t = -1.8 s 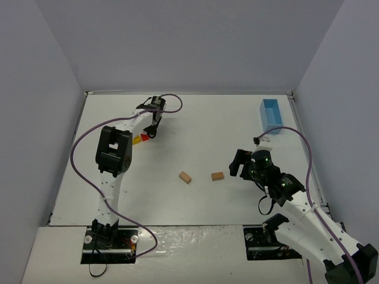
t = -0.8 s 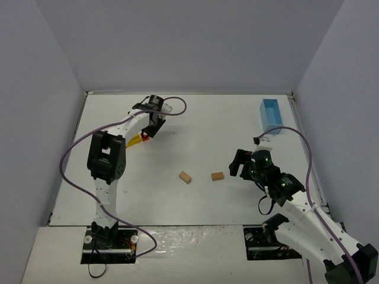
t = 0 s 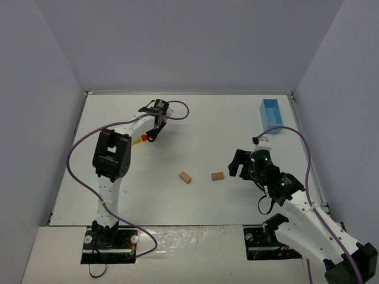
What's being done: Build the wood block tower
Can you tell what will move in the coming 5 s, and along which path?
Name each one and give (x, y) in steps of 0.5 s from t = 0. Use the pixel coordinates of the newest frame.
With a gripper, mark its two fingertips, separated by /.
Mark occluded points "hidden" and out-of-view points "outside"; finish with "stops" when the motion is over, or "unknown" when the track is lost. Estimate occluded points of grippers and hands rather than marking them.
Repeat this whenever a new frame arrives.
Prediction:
left gripper: (149, 138)/(152, 140) (148, 141)/(152, 143) (148, 140)/(151, 142) (147, 140)/(151, 141) (147, 139)/(151, 141) (147, 139)/(150, 141) (151, 135)/(155, 136) (152, 147)/(162, 147) (145, 165)/(159, 163) (143, 173)/(158, 170) (147, 169)/(164, 166)
right gripper: (232, 175)/(243, 179) (231, 176)/(243, 179) (231, 176)/(243, 179) (231, 176)/(243, 179) (231, 176)/(243, 179) (231, 176)/(243, 179) (231, 176)/(243, 179) (227, 177)/(238, 179) (215, 181)/(228, 180) (210, 182)/(222, 180) (206, 183)/(214, 180)

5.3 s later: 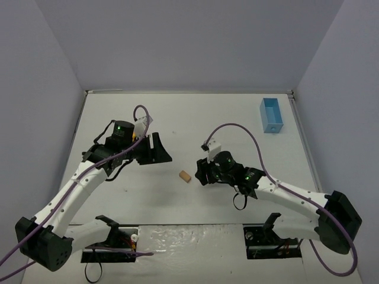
brown wooden block: hidden hidden hidden (174, 172) (163, 172) (142, 156) (136, 149) (147, 166) (149, 171) (149, 171) (142, 160)
left gripper: (151, 163)/(170, 160) (168, 168)/(187, 166) (172, 172)/(187, 170) (170, 171)/(183, 170) (158, 173)/(169, 172) (138, 158)/(148, 156) (132, 150)/(143, 148) (142, 167)/(153, 165) (141, 171)/(156, 169) (141, 172)/(155, 169) (136, 161)/(147, 159)
right gripper: (202, 184)/(207, 180) (194, 189)/(189, 179) (195, 188)/(187, 177) (194, 188)/(184, 176) (199, 189)/(190, 176) (205, 193)/(198, 180) (207, 195)/(200, 182) (208, 196)/(201, 184) stops

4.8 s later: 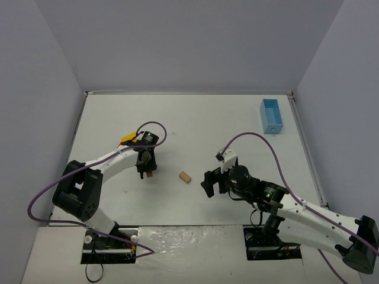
brown wooden block: (149, 171) (126, 139) (116, 125) (117, 128) (119, 134) (125, 132) (129, 130) (133, 129) (134, 130) stops
left gripper: (144, 172)/(155, 170) (121, 140)/(132, 138) (110, 126)/(121, 123) (111, 129)/(123, 126) (113, 134)/(123, 130) (120, 133)/(129, 129) (125, 131)/(134, 127) (128, 130)/(138, 126) stops

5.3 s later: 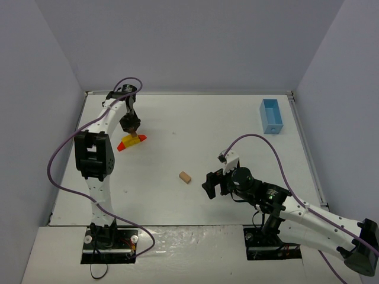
brown wooden block: (185, 177) (185, 177) (185, 177) (185, 177) hidden hidden (176, 183) (176, 183) (175, 183) (174, 182) (156, 160)
left gripper: (128, 132)/(137, 128) (126, 133)/(139, 128) (124, 133)/(141, 128) (118, 142)/(134, 137) (114, 162)/(130, 157) (119, 180)/(135, 176) (139, 180)/(154, 177) (162, 177)/(178, 176) (166, 181)/(182, 180) (168, 181)/(179, 180) (150, 159)/(160, 157)
right gripper: (211, 198)/(204, 185) (211, 198)/(204, 185) (211, 199)/(203, 186) (201, 197)/(192, 180) (185, 196)/(174, 176) (175, 193)/(169, 178) (188, 183)/(197, 180) (218, 178)/(230, 179) (223, 180)/(235, 182) stops

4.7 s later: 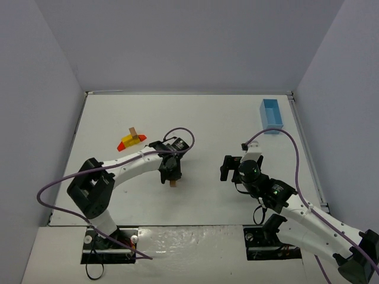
brown wooden block: (173, 181) (140, 141) (123, 134) (123, 136) stops
left gripper: (168, 180)/(178, 179) (134, 140)/(144, 137) (118, 134)/(127, 131) (118, 136)/(127, 132) (117, 137)/(126, 133) (118, 137)/(126, 133) (118, 138)/(127, 133) (116, 138)/(130, 132) (109, 134)/(126, 125) (95, 135)/(111, 128) (99, 168)/(113, 163)
right gripper: (223, 180)/(235, 182) (221, 182)/(234, 183) (220, 183)/(233, 185) (220, 184)/(232, 185) (220, 184)/(232, 185) (219, 184)/(231, 185) (219, 184)/(231, 185) (219, 184)/(231, 185) (219, 182)/(232, 183) (224, 166)/(238, 168) (251, 170)/(265, 174)

